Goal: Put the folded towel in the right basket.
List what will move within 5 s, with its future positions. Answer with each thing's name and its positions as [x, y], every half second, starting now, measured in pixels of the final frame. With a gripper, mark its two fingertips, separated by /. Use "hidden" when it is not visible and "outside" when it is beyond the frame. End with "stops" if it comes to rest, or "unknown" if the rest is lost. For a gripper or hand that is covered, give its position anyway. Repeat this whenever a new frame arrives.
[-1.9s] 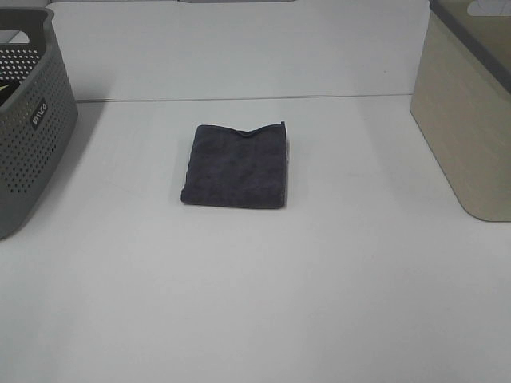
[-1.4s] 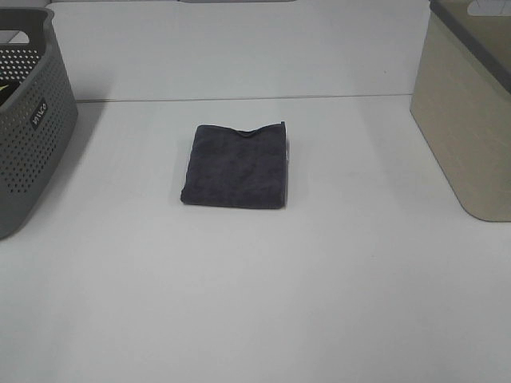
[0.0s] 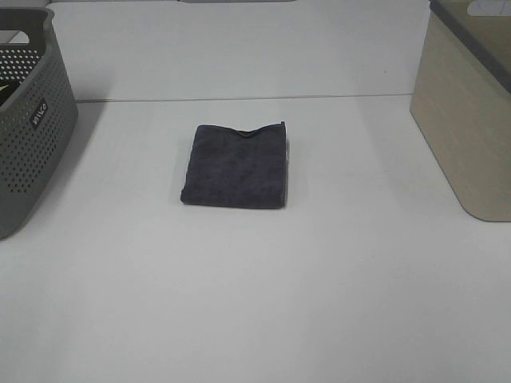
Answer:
dark grey folded towel: [237, 167] [237, 167] [237, 167] [237, 167] [237, 167] [237, 167] [237, 167] [237, 167] [237, 167] [238, 166] [252, 150]
black robot gripper: outside outside outside outside outside outside outside [270, 158]/[302, 172] [269, 165]/[290, 173] [269, 170]/[279, 173] [276, 143]/[282, 144]

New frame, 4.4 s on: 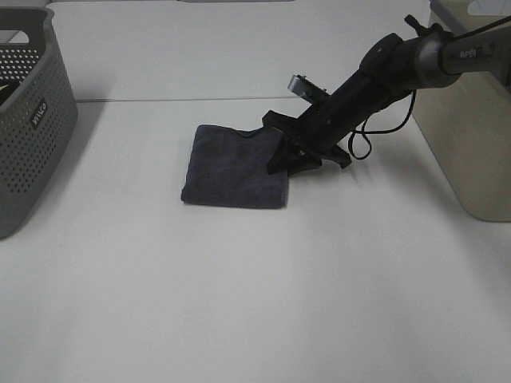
dark grey folded towel: [237, 167] [243, 161] [290, 104] [394, 54] [502, 20] [509, 61] hidden hidden hidden hidden hidden
black robot gripper: [268, 172]/[279, 175] [271, 159]/[278, 160] [293, 79]/[298, 80] outside outside outside outside outside outside outside outside

